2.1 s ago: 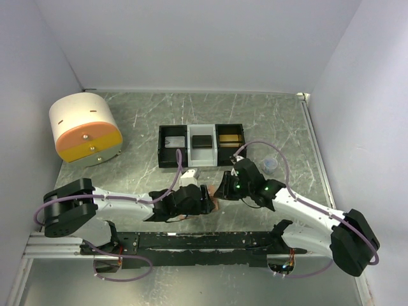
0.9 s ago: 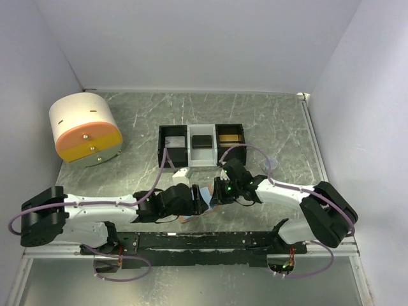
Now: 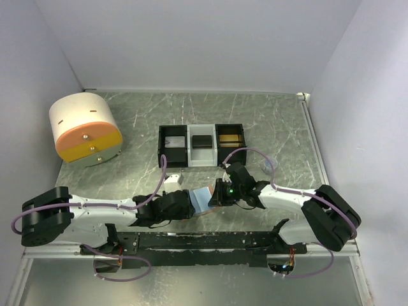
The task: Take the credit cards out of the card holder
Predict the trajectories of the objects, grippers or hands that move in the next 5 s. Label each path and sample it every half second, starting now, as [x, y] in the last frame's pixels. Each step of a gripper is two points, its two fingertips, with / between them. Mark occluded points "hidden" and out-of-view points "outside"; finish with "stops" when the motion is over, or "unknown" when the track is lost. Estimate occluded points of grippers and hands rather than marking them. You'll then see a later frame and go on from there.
robot's left gripper: [184, 209]/[195, 209] [187, 205]/[201, 205] [182, 205]/[199, 204] [180, 206]/[197, 205] [183, 206]/[198, 206] [165, 195]/[184, 191] [148, 198]/[165, 191] [149, 201]/[166, 194] [155, 202]/[171, 196] [170, 201]/[182, 198] [184, 202]/[189, 201]
robot's right gripper: [209, 204]/[211, 204] [209, 204]/[211, 204] [209, 205]/[211, 205] [209, 205]/[212, 205] [208, 205]/[212, 205] [195, 198]/[207, 194] [183, 206]/[198, 198] [182, 206]/[196, 198] [183, 204]/[194, 199] [185, 202]/[194, 200] [186, 202]/[194, 200]

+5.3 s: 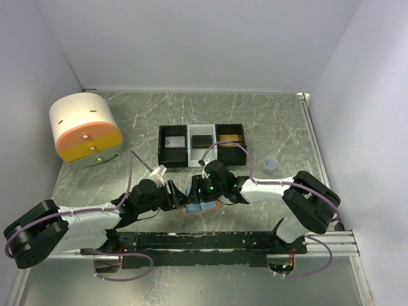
robot's left gripper: [184, 202]/[192, 200] [181, 193]/[190, 189] [183, 195]/[189, 191] [179, 191]/[185, 186] [181, 192]/[187, 189] [190, 191]/[191, 191] [195, 190]/[195, 190] [198, 189]/[198, 189] [202, 191]/[205, 190] [204, 196]/[215, 195] [200, 193]/[212, 192]
robot's right gripper: [187, 201]/[196, 200] [187, 202]/[196, 200] [188, 199]/[197, 199] [187, 201]/[196, 199] [187, 201]/[196, 200] [187, 203]/[196, 201] [194, 198]/[206, 197] [207, 197]/[218, 196] [209, 201]/[218, 200] [221, 193]/[232, 195] [213, 195]/[218, 196]

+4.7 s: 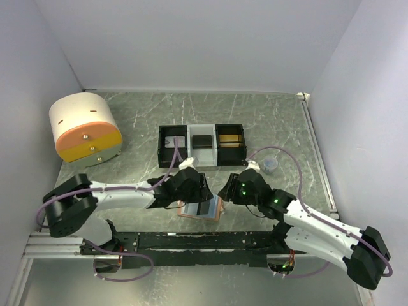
robot's left gripper: [200, 197]/[213, 196] [196, 197]/[206, 196] [199, 204]/[208, 204] [200, 205]/[204, 205] [203, 206]/[203, 206] [204, 206]/[205, 206] [205, 207]/[205, 207] [204, 207]/[204, 207] [202, 205]/[202, 205] [202, 206]/[202, 206] [204, 207]/[207, 206]
robot's right gripper: [219, 193]/[228, 195] [207, 199]/[211, 200] [213, 203]/[216, 203] [214, 203]/[216, 203] [210, 204]/[214, 205] [212, 204]/[215, 205] [214, 204]/[217, 205] [213, 202]/[216, 203] [212, 202]/[215, 203] [208, 203]/[211, 203] [209, 205]/[212, 205]

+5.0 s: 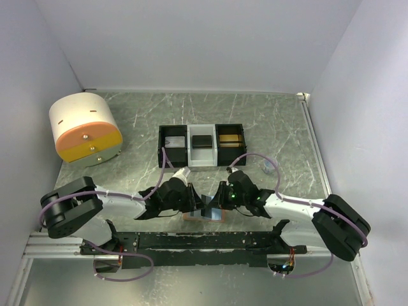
black credit card: [207, 206] [200, 203] [193, 200] [182, 198] [180, 196] [183, 191] stops
robot's left gripper: [204, 207]/[207, 206] [203, 205]/[203, 205] [192, 200]/[192, 200] [180, 199]/[180, 199] [178, 198]/[178, 198] [181, 194]/[181, 194] stops
robot's right gripper: [209, 205]/[212, 205] [210, 205]/[214, 205] [205, 194]/[213, 193] [211, 191]/[219, 188] [206, 189]/[209, 186] [207, 189]/[210, 184] [208, 192]/[210, 188] [203, 198]/[204, 194] [201, 196]/[203, 191] [190, 196]/[191, 194] [189, 194]/[189, 193]

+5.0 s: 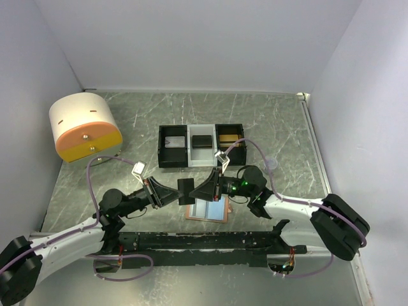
black credit card: [186, 191] [187, 193] [188, 191] [196, 182] [202, 177] [201, 166] [200, 155] [198, 143] hidden hidden hidden
robot's left gripper: [183, 193]/[183, 193] [184, 194]/[184, 194] [183, 194]/[184, 196] [169, 178]/[184, 178] [138, 170]/[159, 168] [118, 163]/[140, 159] [110, 161]/[133, 156] stops
robot's right gripper: [189, 194]/[189, 193] [188, 193]/[188, 192] [189, 192]/[189, 192] [198, 182]/[199, 182] [203, 178]/[204, 178] [207, 171]/[207, 171] [207, 156]/[208, 156] [202, 145]/[203, 145] [203, 146]/[203, 146] [203, 141]/[203, 141] [203, 137]/[203, 136]

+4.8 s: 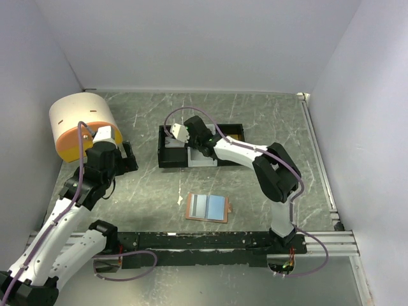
robot's left gripper: [111, 162]/[134, 157] [111, 162]/[134, 158] [112, 162]/[135, 158] [114, 162]/[136, 159] [115, 163]/[137, 159] [116, 163]/[138, 160] [119, 162]/[141, 160] [160, 170]/[172, 170] [174, 190]/[186, 190] [178, 200]/[188, 199] [173, 199]/[184, 198]
robot's right gripper: [202, 138]/[202, 137] [202, 139]/[202, 138] [201, 143]/[203, 137] [201, 140]/[204, 134] [199, 127]/[206, 121] [201, 156]/[211, 152] [208, 180]/[216, 181] [209, 192]/[216, 195] [205, 196]/[211, 198] [205, 203]/[209, 204] [200, 201]/[204, 201]

